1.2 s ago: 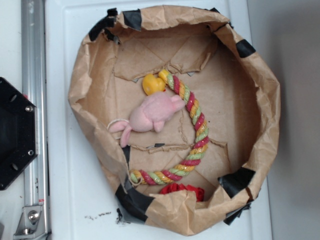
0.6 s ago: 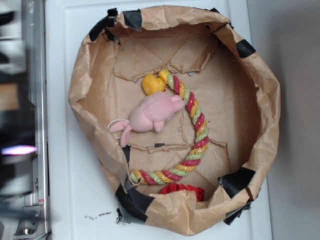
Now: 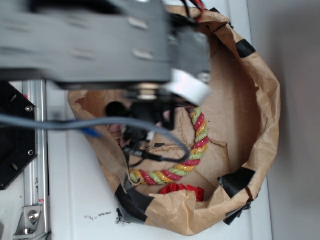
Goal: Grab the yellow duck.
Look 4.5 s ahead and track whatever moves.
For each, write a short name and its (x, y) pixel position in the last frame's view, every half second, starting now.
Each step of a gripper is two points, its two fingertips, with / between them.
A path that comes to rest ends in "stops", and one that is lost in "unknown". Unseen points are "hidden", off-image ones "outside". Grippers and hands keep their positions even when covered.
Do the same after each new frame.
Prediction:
pink plush bunny: (150, 114) (150, 114) (150, 114) (150, 114) (150, 114) (157, 114) (167, 114) stops
black robot gripper: (170, 49)/(122, 91) (179, 50)/(131, 93) (173, 52)/(124, 97) (161, 56)/(109, 103) (164, 58)/(111, 102) (178, 62)/(128, 105) (188, 65)/(142, 103) (179, 71)/(150, 96) (169, 74)/(154, 88) (179, 64)/(161, 80)

